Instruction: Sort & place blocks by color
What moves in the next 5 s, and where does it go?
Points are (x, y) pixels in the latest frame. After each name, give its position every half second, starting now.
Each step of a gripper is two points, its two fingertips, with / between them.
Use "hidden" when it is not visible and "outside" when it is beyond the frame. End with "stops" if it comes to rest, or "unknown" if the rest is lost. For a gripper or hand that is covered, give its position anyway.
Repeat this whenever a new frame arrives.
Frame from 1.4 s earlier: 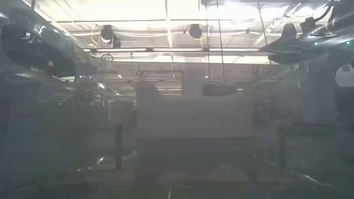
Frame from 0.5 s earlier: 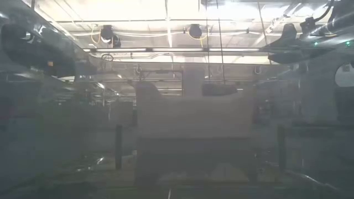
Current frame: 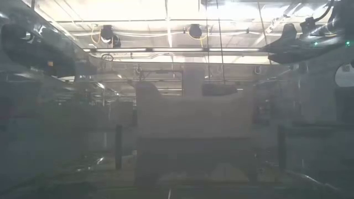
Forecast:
robot's left gripper: (89, 72)/(94, 70) (89, 72)/(94, 70) (89, 72)/(94, 70) (89, 72)/(94, 70) (89, 72)/(94, 69) (90, 65)/(95, 62) (90, 56)/(94, 51) (98, 45)/(101, 41) (114, 57)/(119, 54) (92, 89)/(98, 86) (62, 101)/(70, 99)

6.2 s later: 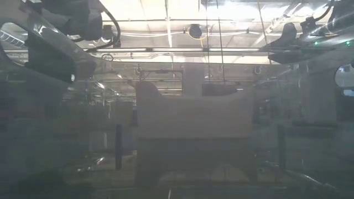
robot's left gripper: (46, 116)/(53, 117) (54, 112)/(58, 112) (137, 46)/(140, 42) outside (127, 65)/(132, 64) (99, 88)/(105, 89) (95, 102)/(104, 102) (114, 84)/(124, 80) (99, 97)/(107, 88) (69, 118)/(79, 110) (70, 133)/(77, 130)

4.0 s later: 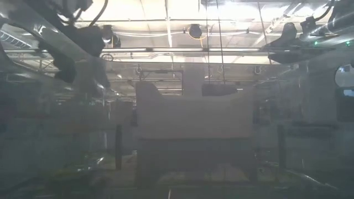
brownish block: hidden hidden hidden hidden (145, 46) (158, 1) (164, 28) (163, 86) hidden hidden hidden
robot's left gripper: (99, 97)/(107, 88) (69, 118)/(79, 110) (70, 133)/(77, 130) (96, 115)/(98, 114) (154, 44)/(155, 41) outside (168, 38)/(169, 36) (166, 91)/(167, 90) (164, 99)/(167, 97) (169, 76)/(171, 73) (85, 100)/(86, 98)

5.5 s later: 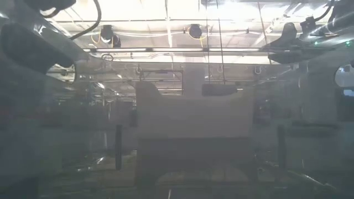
teal block: hidden hidden hidden (123, 72) hidden hidden (166, 86) hidden hidden hidden hidden
robot's left gripper: (25, 114)/(35, 110) (25, 123)/(31, 123) (30, 121)/(34, 121) (123, 68)/(125, 61) outside (155, 39)/(157, 31) (165, 90)/(169, 84) (170, 81)/(177, 67) (115, 59)/(115, 30) outside outside

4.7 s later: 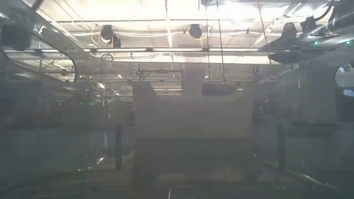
robot's left gripper: outside outside outside outside (31, 2)/outside outside (109, 11)/(109, 10) outside outside outside outside

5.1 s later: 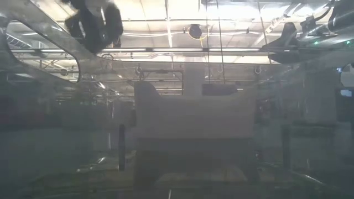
dark blue block: hidden (238, 4) (250, 113) (256, 160) stops
orange-brown block: hidden hidden hidden hidden hidden hidden hidden hidden (103, 15) (132, 13) (162, 11)
robot's left gripper: outside outside outside outside outside outside outside outside (62, 26)/(41, 25) (139, 22)/(136, 24) outside

